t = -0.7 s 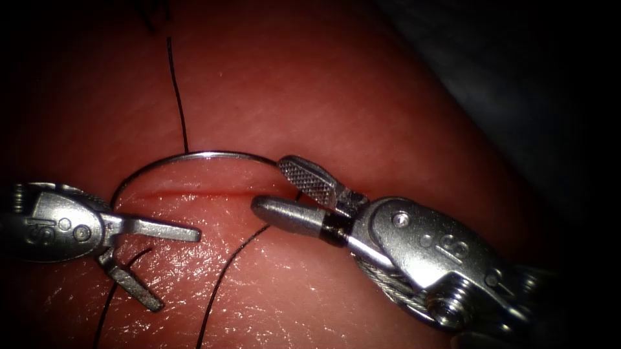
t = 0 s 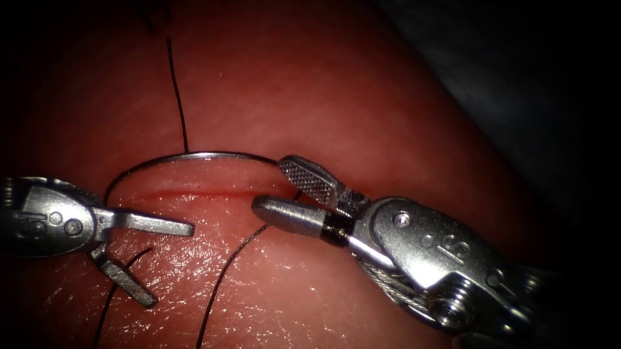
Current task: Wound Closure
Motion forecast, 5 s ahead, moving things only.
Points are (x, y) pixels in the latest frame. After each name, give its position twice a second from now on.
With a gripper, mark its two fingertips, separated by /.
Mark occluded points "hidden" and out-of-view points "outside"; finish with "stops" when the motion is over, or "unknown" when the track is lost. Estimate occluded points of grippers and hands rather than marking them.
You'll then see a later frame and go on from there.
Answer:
curved suture needle with thread: (192, 163) (192, 163) (192, 163) (199, 158) (221, 151) (305, 151) (426, 118) (473, 104) (467, 115) (460, 126) (459, 128)
left gripper: (192, 230)/(152, 303) (166, 199)/(128, 286) (139, 168)/(104, 268) (130, 162)/(105, 240) (151, 190)/(145, 211) (239, 196)/(232, 219) (383, 155)/(376, 178) (403, 132)/(390, 180) (332, 138)/(306, 228) (260, 143)/(222, 275) (196, 174)/(146, 302)
right gripper: (280, 161)/(253, 204) (280, 162)/(253, 205) (280, 164)/(252, 207) (280, 165)/(253, 208) (297, 166)/(270, 210) (407, 171)/(381, 218) (460, 174)/(435, 223) (453, 171)/(425, 222) (441, 165)/(408, 220) (429, 159)/(391, 218) (408, 152)/(373, 203)

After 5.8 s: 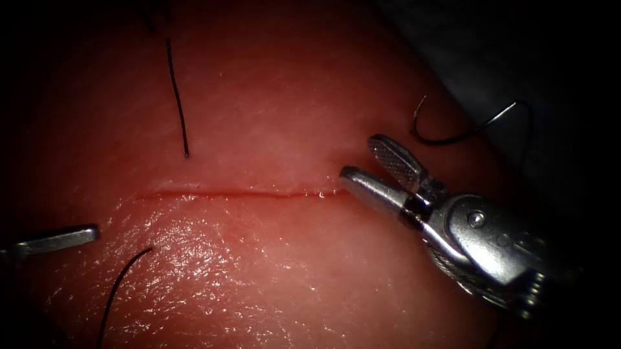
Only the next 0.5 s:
left gripper: (98, 232)/(29, 334) (123, 293)/(53, 346)

